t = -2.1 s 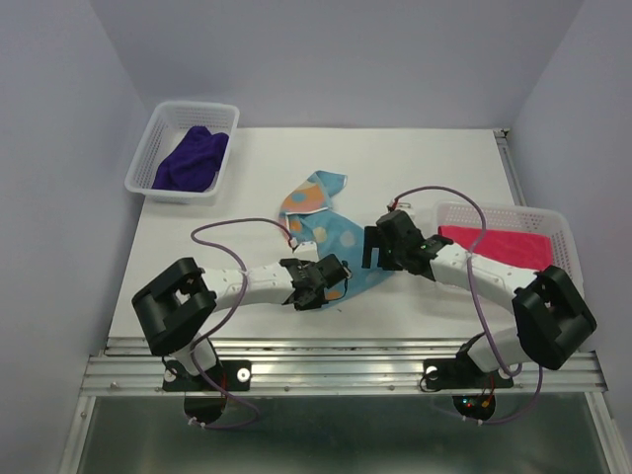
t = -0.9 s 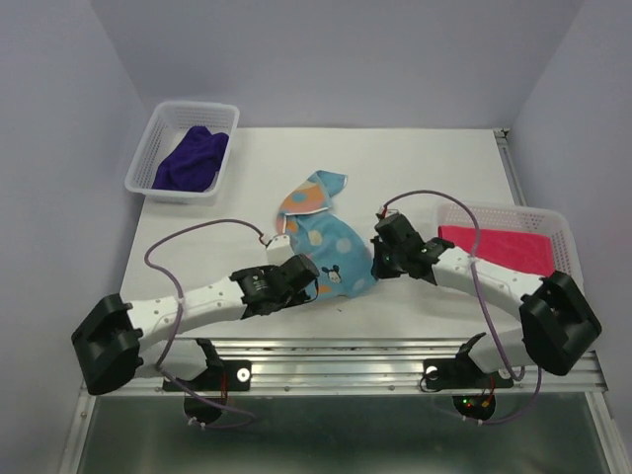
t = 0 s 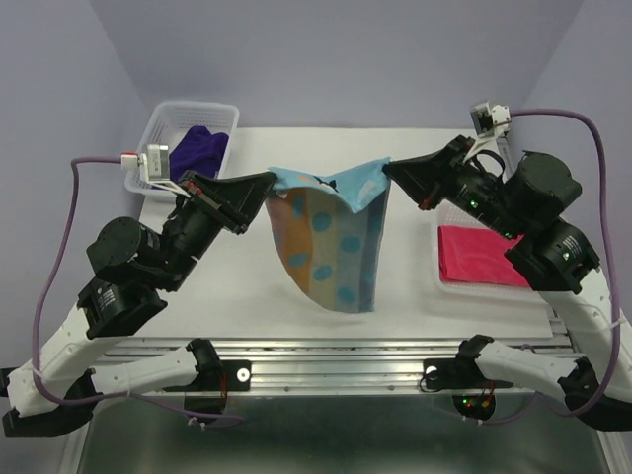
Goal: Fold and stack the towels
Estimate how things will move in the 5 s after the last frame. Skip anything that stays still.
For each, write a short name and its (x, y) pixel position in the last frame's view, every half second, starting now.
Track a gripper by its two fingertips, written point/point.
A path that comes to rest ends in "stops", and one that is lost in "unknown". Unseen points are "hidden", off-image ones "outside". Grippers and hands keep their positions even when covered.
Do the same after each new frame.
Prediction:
blue polka-dot towel: (329, 232) (324, 232) (322, 216) (322, 211) (322, 223) (322, 237) (322, 241) (322, 243) (322, 245) stops
robot's left gripper: (278, 173)/(278, 173) (273, 168)/(273, 168) (274, 146)/(274, 146) (276, 136)/(276, 136) (277, 166)/(277, 166) (277, 220)/(277, 220) (278, 243)/(278, 243) (275, 261)/(275, 261) (258, 277)/(284, 264) (264, 217)/(292, 207) (276, 212)/(284, 209)
robot's right gripper: (383, 164)/(383, 164) (383, 155)/(383, 155) (374, 145)/(374, 145) (362, 140)/(362, 140) (365, 166)/(365, 166) (362, 216)/(362, 216) (356, 250)/(356, 250) (362, 262)/(362, 262) (354, 267)/(375, 269) (347, 208)/(375, 209) (359, 209)/(370, 209)

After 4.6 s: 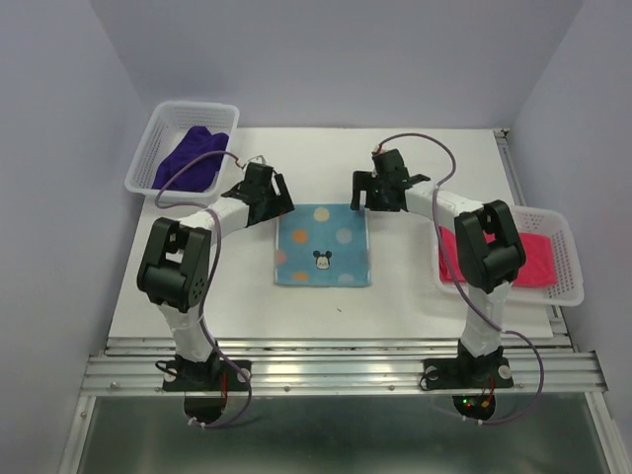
blue polka-dot towel: (322, 245) (322, 250) (323, 255) (323, 261) (323, 267) (324, 270) (325, 271) (325, 269) (356, 262) (405, 256) (438, 235)
robot's left gripper: (266, 216)/(290, 207) (279, 212)/(283, 210) (281, 212)/(281, 212) (278, 238)/(278, 238) (278, 270)/(278, 270) (263, 279)/(286, 269) (256, 275)/(281, 263) (255, 275)/(280, 263) (254, 271)/(279, 260) stops
robot's right gripper: (351, 207)/(376, 208) (360, 210)/(368, 210) (360, 212)/(360, 212) (369, 235)/(369, 235) (367, 273)/(367, 273) (360, 275)/(379, 273) (352, 269)/(373, 268) (355, 267)/(360, 267) (388, 256)/(388, 256) (438, 241)/(438, 241) (477, 214)/(477, 214)

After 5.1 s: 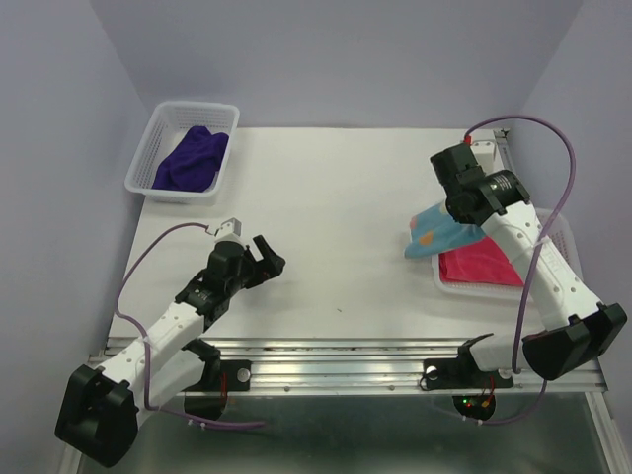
blue polka-dot towel: (444, 231) (451, 233) (460, 236) (473, 240) (481, 246) (486, 246) (492, 248) stops
robot's left gripper: (257, 270)/(283, 260) (258, 268)/(284, 259) (262, 263)/(287, 256) (262, 263)/(287, 255) (261, 262)/(286, 255) (261, 263)/(286, 255) (257, 264)/(283, 256) (212, 174)/(241, 157) (169, 146)/(194, 129) (184, 158)/(206, 143) (201, 146)/(201, 146)
robot's right gripper: (481, 213)/(481, 213) (501, 218)/(501, 218) (504, 234)/(504, 234) (511, 235)/(511, 235) (518, 241)/(518, 241) (529, 241)/(529, 241) (519, 221)/(557, 225) (423, 179)/(459, 181) (406, 185)/(441, 183) (409, 188)/(444, 185) (409, 193)/(443, 190)

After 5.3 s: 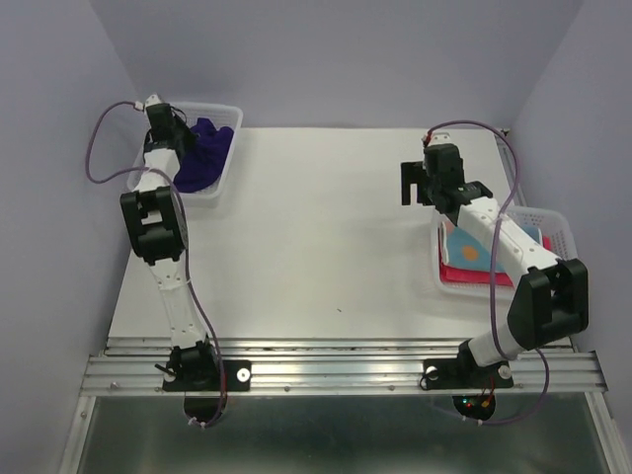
purple towel: (199, 156) (183, 115) (255, 152) (318, 184) (325, 186) (331, 189) (334, 190) (327, 198) (323, 225) (307, 226) (307, 226)
robot's left gripper: (193, 136)/(193, 136) (165, 48)/(165, 48) (270, 96)/(270, 96) (334, 138)/(361, 138) (286, 168)/(318, 165) (267, 211)/(295, 209) (284, 206)/(284, 206) (293, 187)/(293, 187) (324, 190)/(324, 190) (269, 179)/(282, 172) (244, 175)/(270, 163)
robot's right gripper: (409, 193)/(443, 190) (411, 193)/(446, 192) (415, 201)/(450, 202) (412, 213)/(445, 214) (385, 228)/(417, 226) (314, 232)/(342, 223) (320, 219)/(325, 218) (344, 212)/(344, 212) (374, 222)/(374, 222) (366, 239)/(370, 239) (302, 238)/(328, 228)

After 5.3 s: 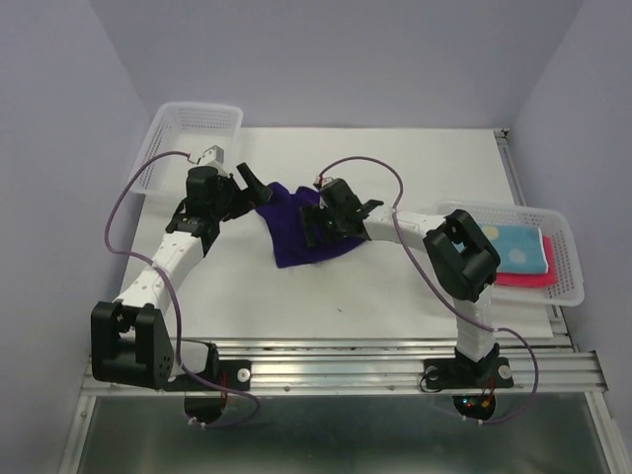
purple towel: (308, 225) (353, 221) (362, 217) (361, 214) (360, 214) (359, 214) (360, 214) (360, 214) (359, 216) (359, 217) (356, 210)
robot's left gripper: (245, 202)/(270, 190) (255, 204)/(281, 195) (295, 221)/(322, 224) (293, 219)/(318, 221) (278, 216)/(300, 215) (287, 220)/(303, 220) (288, 224)/(300, 224) (299, 225)/(299, 225) (299, 245)/(299, 245) (306, 243)/(306, 243) (309, 212)/(309, 212)
robot's right gripper: (307, 240)/(334, 233) (358, 207)/(386, 200) (362, 230)/(392, 228) (364, 242)/(393, 242) (365, 246)/(394, 247) (368, 249)/(397, 249) (368, 251)/(398, 252) (371, 252)/(401, 253) (368, 251)/(398, 252) (377, 253)/(385, 253) (382, 222)/(382, 222)

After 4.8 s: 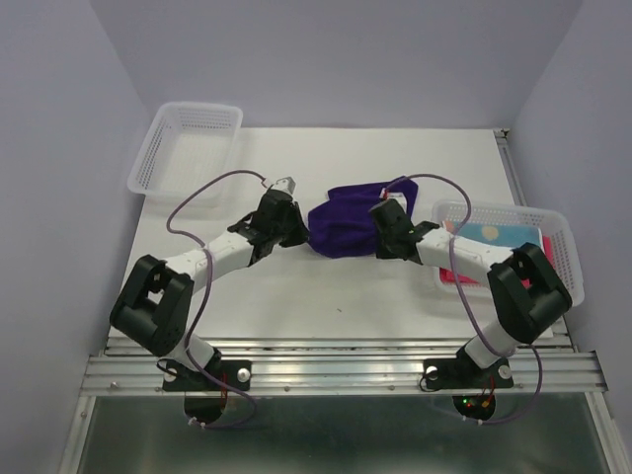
purple towel: (359, 217) (351, 199) (326, 224) (333, 252) (343, 250) (329, 221) (330, 218) (332, 229) (334, 241) (336, 248) (336, 250)
robot's left gripper: (310, 234)/(310, 234) (289, 161)/(289, 161) (244, 143)/(244, 143) (249, 166)/(249, 166) (285, 146)/(285, 146) (273, 124)/(273, 124) (274, 124)/(274, 124) (277, 155)/(277, 155) (279, 194)/(279, 194) (279, 223)/(279, 223) (281, 239)/(281, 239)
robot's right gripper: (383, 250)/(383, 250) (386, 172)/(386, 172) (380, 148)/(380, 148) (394, 168)/(394, 168) (359, 145)/(359, 145) (359, 134)/(359, 134) (353, 130)/(353, 130) (355, 158)/(355, 158) (365, 196)/(365, 196) (375, 221)/(375, 221) (380, 247)/(380, 247)

